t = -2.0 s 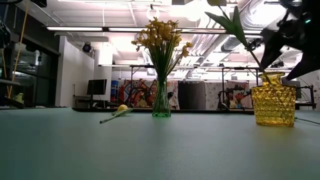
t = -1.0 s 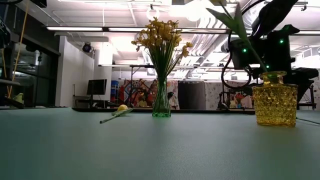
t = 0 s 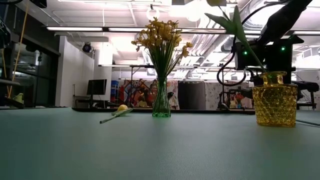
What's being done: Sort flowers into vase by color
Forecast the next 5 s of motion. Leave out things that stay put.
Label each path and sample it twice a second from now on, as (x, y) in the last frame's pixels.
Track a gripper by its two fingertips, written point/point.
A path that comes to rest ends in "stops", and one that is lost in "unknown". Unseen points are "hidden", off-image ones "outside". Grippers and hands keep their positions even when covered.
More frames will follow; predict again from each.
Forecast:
yellow tulip: (242, 39) (242, 39) (249, 36) (258, 32) (259, 33) (257, 35) (253, 36) (249, 37) (247, 38) stops
yellow tulip: (301, 122) (281, 109) (272, 77) (265, 41) (262, 27) (262, 29) (261, 30) (263, 32) stops
robot's right gripper: (276, 123)/(288, 121) (269, 115)/(269, 114) (236, 45)/(236, 45) outside outside outside (236, 4)/(238, 6) (241, 4)/(243, 17) outside (227, 17)/(235, 24) (205, 73)/(205, 73)

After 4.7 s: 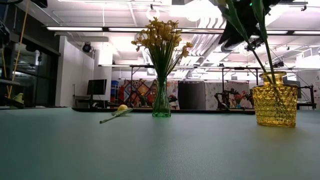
yellow tulip: (246, 38) (246, 38) (246, 38) (246, 38) (245, 37) (240, 38) (241, 37) (243, 37) (241, 38) (238, 39) (238, 39)
yellow tulip: (118, 112) (118, 112) (118, 112) (118, 112) (118, 112) (118, 112) (118, 112) (118, 112) (114, 113) stops
robot's right gripper: (219, 44)/(224, 46) (198, 82)/(198, 82) (173, 92)/(173, 92) (154, 90)/(154, 90) (145, 87)/(145, 87) (119, 81)/(119, 81) (109, 96)/(109, 96) (101, 95)/(101, 95) (103, 107)/(103, 107) (105, 119)/(105, 119) (110, 124)/(110, 124)

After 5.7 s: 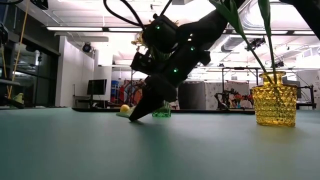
amber textured glass vase: (275, 102) (275, 102) (275, 102) (275, 102) (290, 102) (296, 102) stops
yellow tulip: (243, 36) (246, 34) (255, 32) (255, 32) (263, 32) (264, 33) (260, 33) (255, 33) (246, 35) (240, 37) (240, 37)
yellow tulip: (268, 32) (265, 32) (266, 32) (266, 32) (275, 32) (275, 32) (269, 32) (266, 33) (262, 35) stops
yellow tulip: (128, 114) (131, 116) (147, 116) (151, 116) (151, 115) (150, 115) stops
robot's right gripper: (136, 130)/(136, 130) (153, 140)/(153, 140) (188, 129)/(188, 129) (200, 127)/(200, 127) (226, 120)/(226, 120) (208, 124)/(208, 124) (178, 116)/(178, 116) (145, 97)/(145, 97) (145, 106)/(147, 105) (146, 112)/(149, 109) (151, 115)/(154, 113)

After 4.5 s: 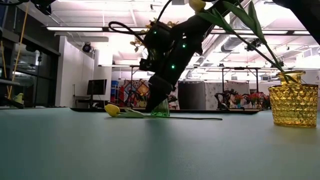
yellow tulip: (240, 37) (240, 37) (240, 37) (247, 35) (256, 34) (263, 33) (262, 34) stops
yellow tulip: (260, 37) (260, 37) (260, 37) (260, 37) (262, 35) (264, 33) (263, 33) (263, 33) (270, 32) (277, 32) (277, 32)
yellow tulip: (148, 115) (148, 115) (148, 115) (142, 106) (137, 85) (134, 56) (134, 40) (143, 27) (185, 18) (227, 10) (233, 18)
robot's right gripper: (146, 112)/(149, 109) (151, 115)/(154, 113) (160, 122)/(162, 121) (161, 120)/(161, 120) (153, 89)/(153, 89) (147, 58)/(147, 58) (143, 51)/(143, 51) (144, 35)/(144, 35) (173, 10)/(173, 10) outside (230, 16)/(230, 16)

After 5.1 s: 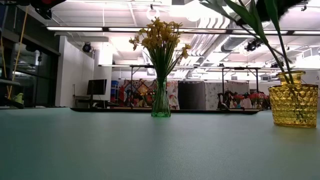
yellow tulip: (234, 20) (251, 25) (254, 25) (253, 26) (253, 30) (253, 33) (253, 35) stops
robot's left gripper: outside outside outside outside outside outside outside outside outside outside (88, 2)/outside
robot's right gripper: (235, 23)/(235, 23) (249, 16)/(249, 16) (251, 18)/(251, 18) (250, 19)/(250, 19) (249, 24)/(249, 24) (247, 24)/(247, 24) (248, 15)/(250, 23) outside/(262, 7) (251, 13)/(253, 16) (248, 18)/(248, 18) (247, 17)/(247, 17)

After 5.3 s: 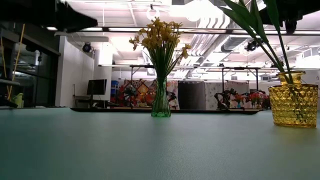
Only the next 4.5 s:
yellow tulip: (261, 35) (261, 35) (261, 35) (263, 35) (267, 34) stops
robot's left gripper: (96, 19)/(96, 17) (90, 63)/(88, 60) (92, 44)/(89, 40) (91, 42)/(88, 38) (91, 42)/(88, 38) (91, 45)/(88, 41) (91, 47)/(88, 43) (82, 33)/(78, 28) (82, 29)/(78, 23) (82, 32)/(79, 27)
robot's right gripper: (247, 20)/(247, 20) (248, 28)/(248, 28) (248, 29)/(248, 29) (250, 47)/(250, 47) (229, 46)/(229, 46) (234, 58)/(234, 58) (234, 67)/(234, 67) (238, 67)/(238, 67) (247, 37)/(247, 37) (248, 36)/(248, 36)

